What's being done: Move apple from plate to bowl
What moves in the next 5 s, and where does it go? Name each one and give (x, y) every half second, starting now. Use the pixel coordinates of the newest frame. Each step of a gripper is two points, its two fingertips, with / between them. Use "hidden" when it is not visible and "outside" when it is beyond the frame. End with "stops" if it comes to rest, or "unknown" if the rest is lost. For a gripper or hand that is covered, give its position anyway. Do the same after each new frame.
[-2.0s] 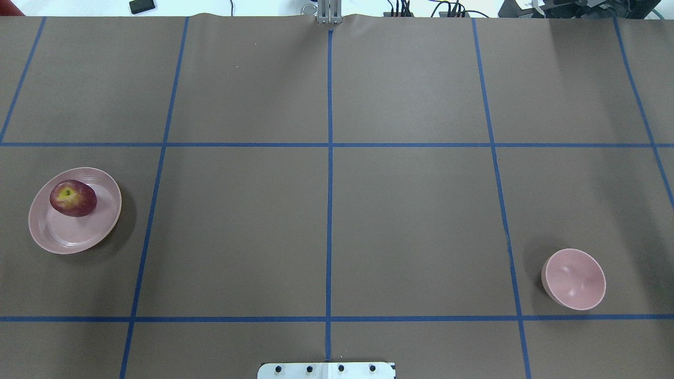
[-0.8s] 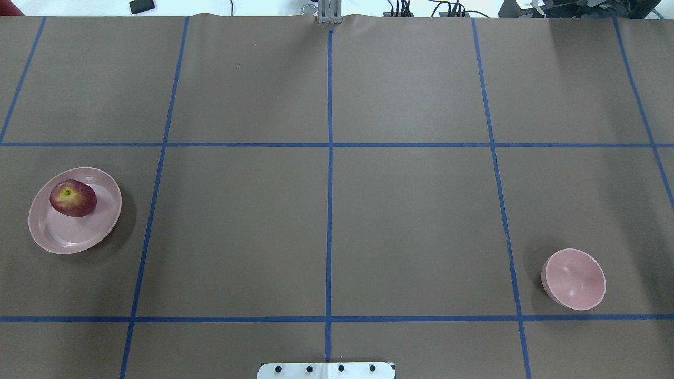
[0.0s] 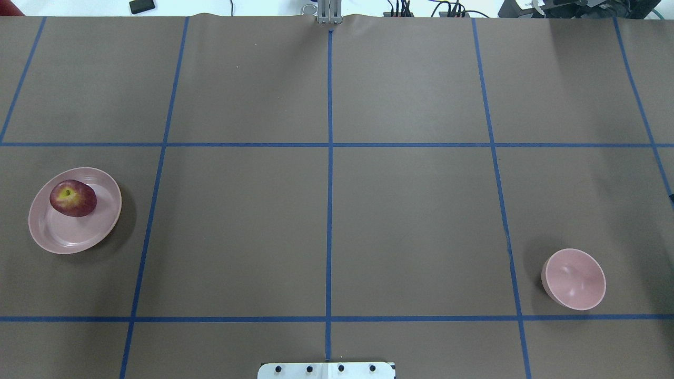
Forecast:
small pink bowl: (574, 279) (574, 279) (574, 279) (574, 279) (574, 279) (575, 277) (566, 269) (457, 200) (362, 155) (335, 146) (334, 146)
robot's left gripper: outside outside outside outside outside outside outside outside outside/(24, 176) (29, 185)/(66, 185) (41, 198)/(79, 199)
robot's right gripper: (673, 200)/outside (636, 226)/(665, 214) (613, 247)/(641, 238) (594, 269)/(622, 259) (585, 279)/(609, 268) (589, 280)/(595, 277) (581, 267)/(583, 266) (485, 205)/(486, 205) (380, 163)/(382, 163) (357, 157)/(359, 157) (355, 156)/(358, 157)

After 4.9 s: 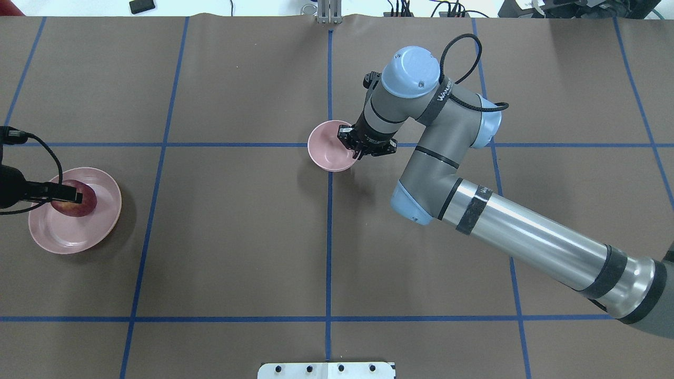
red apple: (73, 198) (73, 198) (73, 198) (75, 197) (109, 189) (197, 171) (280, 153) (303, 150) (327, 147) (342, 145) (338, 149)
robot's left gripper: (42, 197)/(80, 198) (43, 199)/(81, 200) (51, 199)/(89, 200) (60, 198)/(95, 200) (73, 194)/(105, 195) (136, 169)/(172, 167) (272, 151)/(308, 146) (311, 141)/(345, 136) (327, 147)/(359, 139) (326, 147)/(357, 140) (323, 151)/(354, 144)
robot's right gripper: (355, 156)/(358, 157) (344, 152)/(366, 158) (339, 146)/(375, 156) (383, 153)/(419, 164) (473, 172)/(509, 176) (561, 187)/(596, 183) (628, 186)/(662, 177) (638, 185)/(672, 176) stops

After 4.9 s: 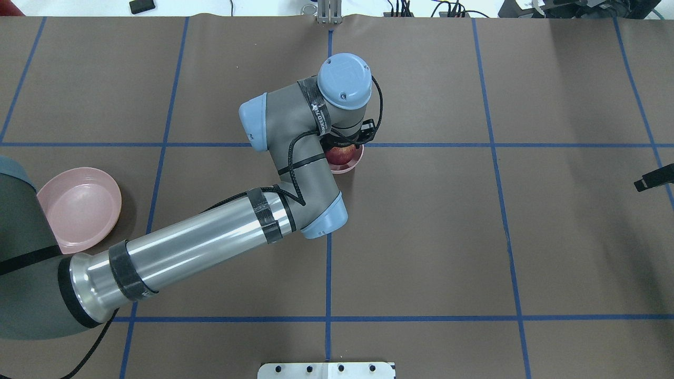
robot's left gripper: (323, 151)/(354, 144) (320, 151)/(357, 143) (294, 155)/(332, 148) (150, 145)/(195, 150) (11, 133)/(57, 143) outside outside outside outside outside outside
robot's right gripper: (638, 187)/(672, 178) (638, 187)/(672, 178) (637, 185)/(671, 176) (658, 160)/outside outside outside outside outside outside outside outside

